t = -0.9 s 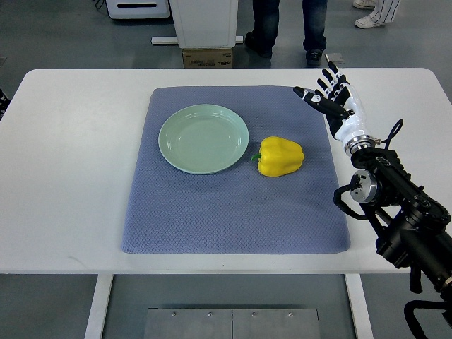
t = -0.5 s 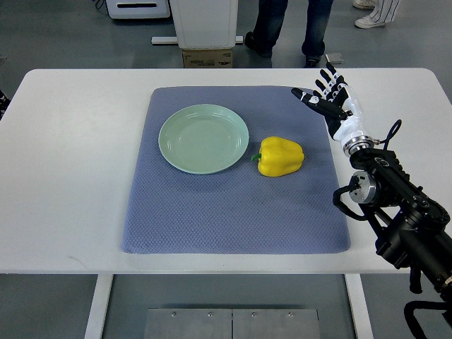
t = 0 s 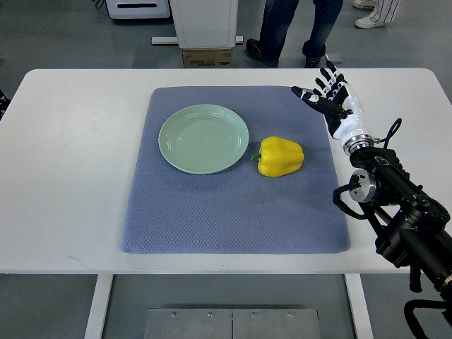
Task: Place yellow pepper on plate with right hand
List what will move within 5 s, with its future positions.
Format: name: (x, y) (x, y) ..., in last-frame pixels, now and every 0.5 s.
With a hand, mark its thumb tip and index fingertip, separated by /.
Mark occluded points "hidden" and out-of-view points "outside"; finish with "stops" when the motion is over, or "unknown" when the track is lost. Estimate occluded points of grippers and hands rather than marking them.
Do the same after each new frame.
yellow bell pepper: (280, 156) (280, 156) (280, 156) (280, 156) (280, 156) (280, 156) (280, 156) (277, 158) (277, 132) (245, 117) (215, 125)
black and white robot hand: (292, 88)/(316, 79) (292, 84)/(316, 75) (287, 96)/(310, 77) (283, 107)/(305, 78) (274, 135)/(286, 92) (264, 166)/(263, 109) (266, 176)/(262, 117) (262, 171)/(258, 137) (261, 141)/(258, 112) (228, 126)/(227, 96) (197, 133)/(196, 101)

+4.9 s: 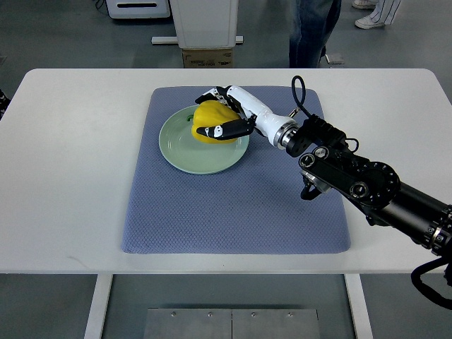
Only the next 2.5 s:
yellow bell pepper: (215, 122) (214, 132) (214, 143) (214, 149) stops
black and white robot hand: (197, 131)/(196, 101) (199, 141)/(199, 100) (200, 152)/(202, 98) (202, 150)/(206, 88) (222, 121)/(238, 66) (264, 98)/(290, 70)

